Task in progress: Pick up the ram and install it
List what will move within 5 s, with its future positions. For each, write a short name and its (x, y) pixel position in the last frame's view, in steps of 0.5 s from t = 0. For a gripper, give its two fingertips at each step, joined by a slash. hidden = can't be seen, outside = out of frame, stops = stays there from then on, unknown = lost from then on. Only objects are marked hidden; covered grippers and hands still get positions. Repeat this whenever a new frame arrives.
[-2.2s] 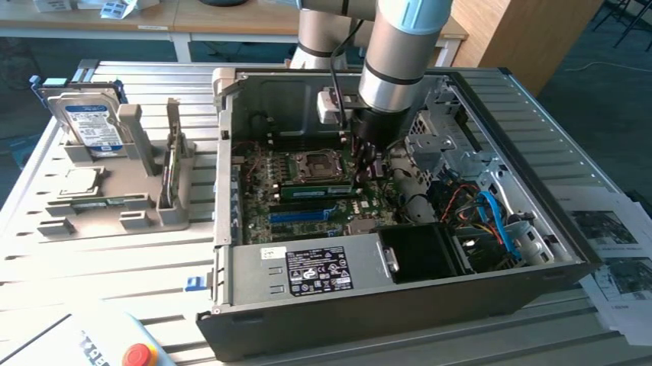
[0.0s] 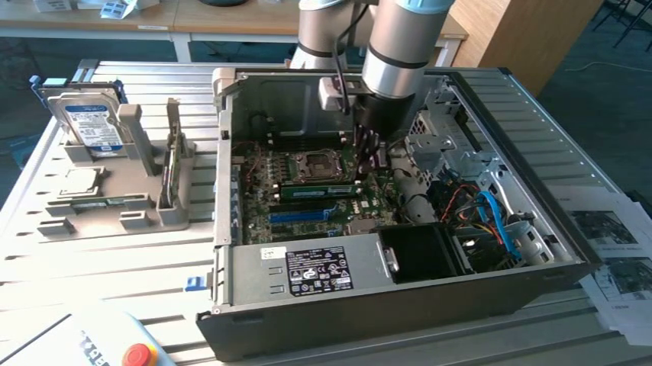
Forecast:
gripper: (369, 205)/(369, 205) (369, 202)/(369, 202) (369, 202)/(369, 202) (360, 202)/(360, 202) (346, 202)/(346, 202) (331, 201)/(331, 202) (321, 201)/(321, 201) (321, 201)/(321, 202) stops

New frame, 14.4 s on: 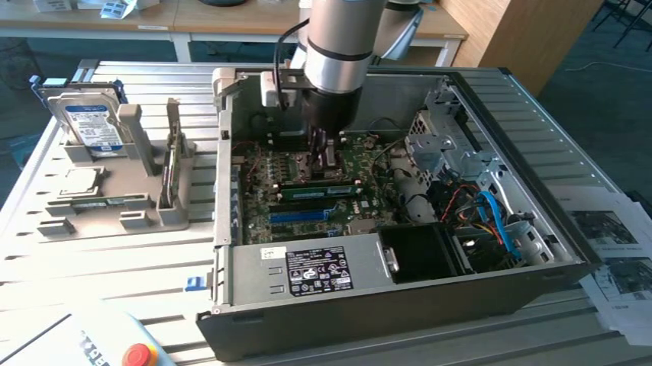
gripper: (321, 200)/(321, 200) (322, 194)/(322, 194) (322, 186)/(322, 187) (323, 180)/(323, 180) (323, 174)/(323, 174) (324, 169)/(324, 169) stops

